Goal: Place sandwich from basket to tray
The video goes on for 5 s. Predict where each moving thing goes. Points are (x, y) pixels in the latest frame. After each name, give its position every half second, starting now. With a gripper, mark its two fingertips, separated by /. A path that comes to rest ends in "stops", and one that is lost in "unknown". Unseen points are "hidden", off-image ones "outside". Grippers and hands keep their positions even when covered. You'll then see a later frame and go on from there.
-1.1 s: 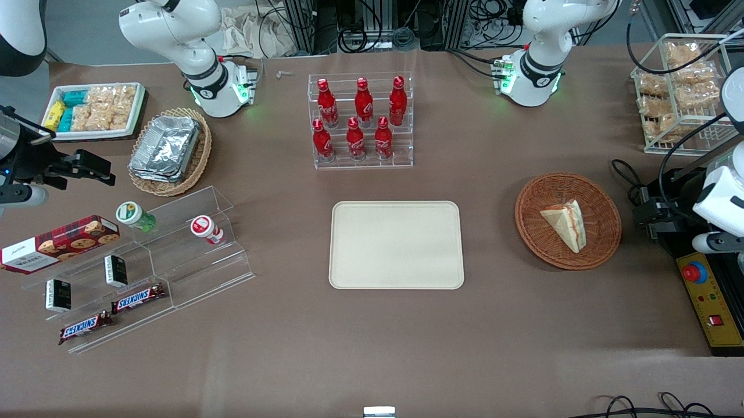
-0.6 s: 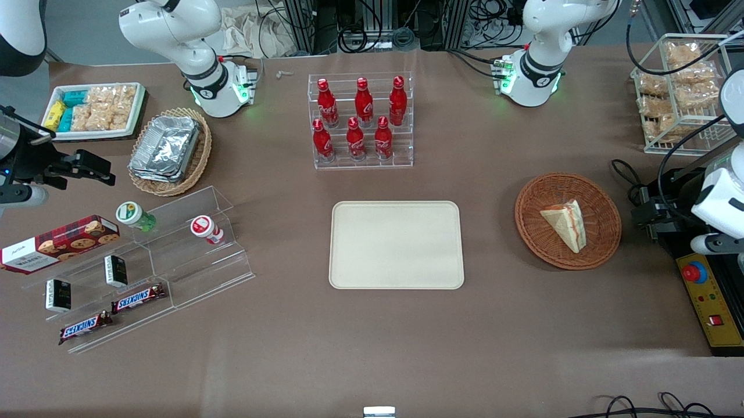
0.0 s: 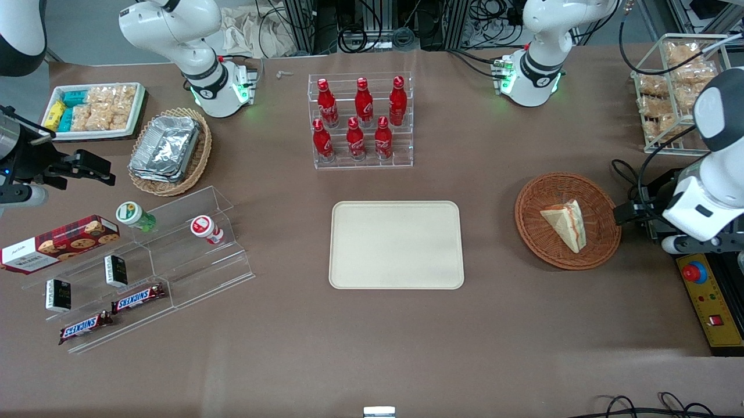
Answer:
gripper: (617, 222)/(660, 219) (592, 219)/(630, 216) (576, 223)/(611, 220) (573, 226)/(604, 219) (566, 224)/(594, 211) (563, 224)/(589, 211) (555, 226)/(580, 213) (552, 227)/(572, 215) (556, 224)/(565, 219) (559, 224)/(565, 221) (577, 218)/(583, 215)

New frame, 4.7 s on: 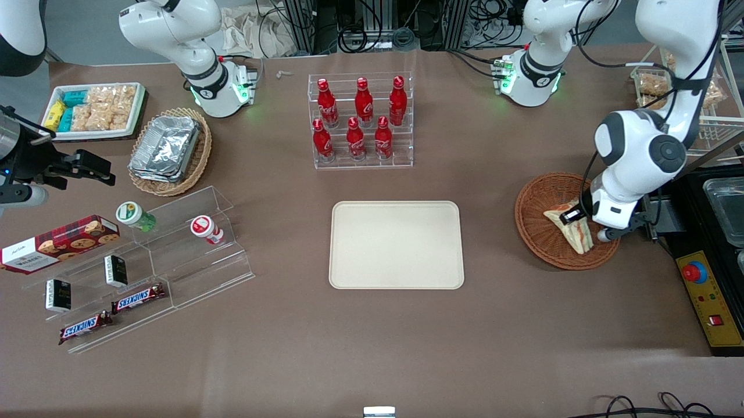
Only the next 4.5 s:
triangular sandwich: (572, 226) (573, 225) (573, 224) (491, 231) (447, 243) (438, 241) stops
gripper: (565, 222)/(570, 220) (591, 218)/(599, 216) (578, 214)/(587, 213) (486, 219)/(494, 218) (440, 235)/(447, 235) (434, 231)/(441, 231) (430, 231)/(450, 232) (435, 235)/(465, 234) (469, 243)/(506, 238) (529, 244)/(569, 239)

